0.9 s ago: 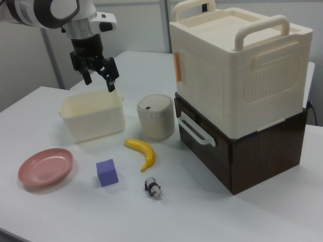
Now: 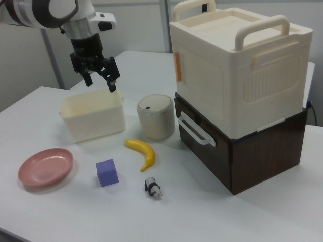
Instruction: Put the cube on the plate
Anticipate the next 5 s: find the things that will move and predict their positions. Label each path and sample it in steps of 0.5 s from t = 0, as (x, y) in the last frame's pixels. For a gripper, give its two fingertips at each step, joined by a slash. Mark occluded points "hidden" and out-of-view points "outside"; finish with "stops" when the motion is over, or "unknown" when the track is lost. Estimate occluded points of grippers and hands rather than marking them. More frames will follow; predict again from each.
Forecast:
purple cube: (107, 172) (107, 172) (107, 172) (107, 172) (107, 172) (107, 172) (107, 172) (107, 172) (104, 171) (100, 170) (78, 160)
gripper: (113, 91)/(92, 86) (117, 95)/(97, 92) (116, 94)/(95, 90) (111, 94)/(87, 90) (105, 106)/(81, 104) (102, 127)/(79, 128) (112, 150)/(89, 152) (117, 167)/(95, 172) (117, 174)/(99, 179) (108, 172)/(95, 175) (85, 160)/(72, 163)

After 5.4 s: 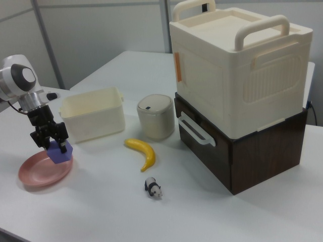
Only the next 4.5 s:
purple cube: (60, 151) (59, 155) (58, 159) stops
gripper: (66, 153)/(55, 156) (64, 151)/(47, 156) (62, 149)/(45, 154) (81, 127)/(65, 129) (117, 96)/(99, 91) (129, 92)/(112, 83) (131, 92)/(109, 85) (130, 93)/(108, 86) (128, 97)/(106, 90) (128, 98)/(106, 92)

